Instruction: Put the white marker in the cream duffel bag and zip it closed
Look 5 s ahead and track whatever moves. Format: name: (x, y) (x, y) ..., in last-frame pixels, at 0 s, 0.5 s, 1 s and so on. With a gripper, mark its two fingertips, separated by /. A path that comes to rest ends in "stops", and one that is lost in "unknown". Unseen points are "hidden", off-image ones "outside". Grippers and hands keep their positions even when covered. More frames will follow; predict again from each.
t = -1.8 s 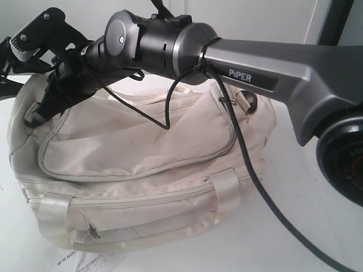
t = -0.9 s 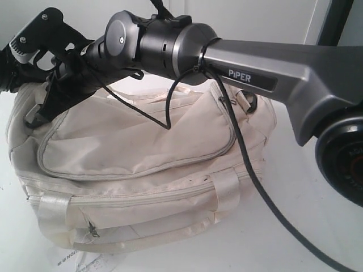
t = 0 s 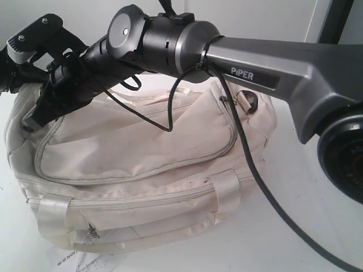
right gripper: (23, 122)/(30, 128) (23, 123)/(30, 129) (23, 126)/(30, 131) (22, 129)/(30, 134) (20, 130)/(30, 135) (19, 130)/(28, 136) (17, 129)/(24, 135) (14, 128)/(21, 134) (13, 126)/(20, 135) (15, 125)/(31, 141) (21, 124)/(39, 138)

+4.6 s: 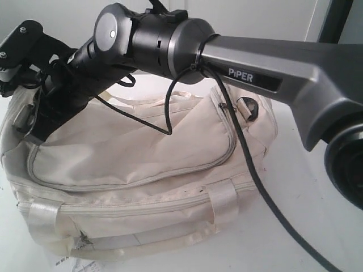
left gripper: (48, 78)/(47, 84) (51, 80)/(49, 86) (53, 81)/(52, 87) (54, 80)/(52, 86) (53, 79)/(52, 85) (52, 79)/(51, 85) (50, 78)/(48, 84) (43, 69)/(34, 90) (39, 74)/(28, 97) (42, 83)/(37, 93) (44, 82)/(41, 89)
right gripper: (16, 125)/(32, 142) (21, 124)/(40, 137) (27, 122)/(48, 133) (29, 118)/(43, 123) (25, 116)/(35, 124) (24, 108)/(32, 127) (22, 100)/(33, 125) (19, 101)/(33, 128) (20, 105)/(36, 132) stops

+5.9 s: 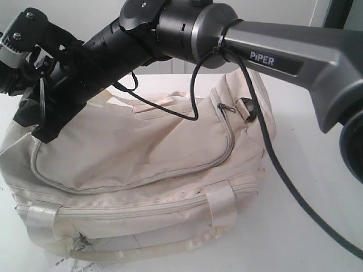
left gripper: (45, 82)/(43, 88) (43, 80)/(41, 86) (43, 80)/(41, 87) (35, 84)/(31, 94) (37, 82)/(27, 99) (37, 85)/(27, 104) outside outside outside outside outside
right gripper: (16, 121)/(42, 140) (15, 115)/(44, 139) (16, 121)/(48, 143) (14, 134)/(60, 157) (18, 108)/(58, 142) (20, 108)/(63, 141) (15, 112)/(57, 143) (9, 117)/(52, 145) (12, 118)/(55, 146) (12, 115)/(53, 145) (15, 114)/(55, 145)

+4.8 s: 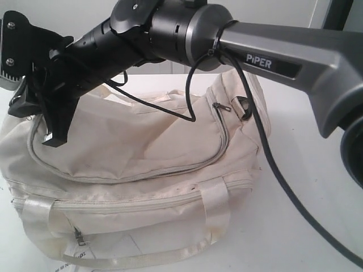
cream duffel bag: (132, 162) (132, 162) (132, 161) (132, 161) (133, 161) (134, 160) (135, 161) (137, 163) (138, 166) stops
left gripper: outside (50, 60)/(43, 79) (66, 40)/(60, 65) (66, 40)/(61, 66) (65, 41)/(60, 68) (63, 41)/(59, 68) (63, 42)/(59, 69) (59, 43)/(49, 64) (48, 43)/(24, 50) (17, 57)/(2, 73) (22, 96)/(13, 114)
right gripper: (12, 113)/(52, 144) (19, 115)/(60, 146) (22, 112)/(62, 144) (24, 114)/(64, 145) (23, 124)/(68, 150) (20, 140)/(72, 160) (30, 149)/(82, 166) (37, 161)/(90, 173) (37, 175)/(94, 181) (37, 175)/(93, 181) (35, 173)/(91, 181)

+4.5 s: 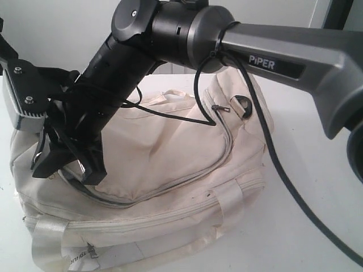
cream duffel bag: (138, 166) (138, 166) (138, 165) (138, 163) (138, 163) (139, 161) (139, 160) (140, 159) (140, 160) (139, 158) (137, 157)
left gripper: (17, 57)/(2, 73) (22, 96)/(13, 114) (28, 121)/(23, 136) (33, 122)/(30, 131) (34, 122)/(31, 130) (35, 120)/(33, 128) (37, 118)/(34, 126) (39, 117)/(36, 124) (40, 117)/(37, 125) (34, 115)/(33, 121) (29, 112)/(28, 118)
right gripper: (37, 175)/(93, 181) (35, 173)/(91, 181) (34, 170)/(89, 180) (34, 167)/(86, 178) (36, 168)/(89, 178) (37, 164)/(88, 175) (37, 159)/(85, 172) (35, 153)/(78, 168) (42, 162)/(82, 176) (57, 175)/(101, 187) (73, 189)/(119, 197)

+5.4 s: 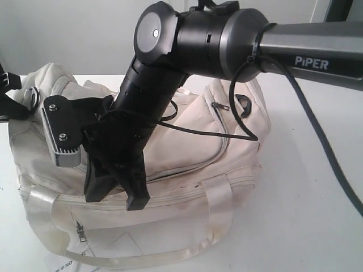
cream duffel bag: (137, 157) (138, 157) (140, 158) (141, 156) (143, 153) (145, 152) stops
left gripper: (28, 112)/(27, 117) (29, 106)/(28, 112) (36, 84)/(34, 94) (70, 113)/(72, 144) (79, 127)/(83, 148) (76, 131)/(85, 143) (78, 132)/(85, 143) (78, 132)/(84, 143) (77, 130)/(84, 142) (76, 128)/(83, 139) (75, 128)/(82, 139)
right gripper: (91, 199)/(137, 207) (91, 183)/(141, 195) (94, 160)/(142, 178) (86, 138)/(134, 163) (80, 133)/(128, 160) (90, 134)/(122, 160) (115, 137)/(132, 157) (134, 137)/(149, 149) (152, 137)/(166, 144) (164, 133)/(179, 141) (175, 124)/(188, 133)

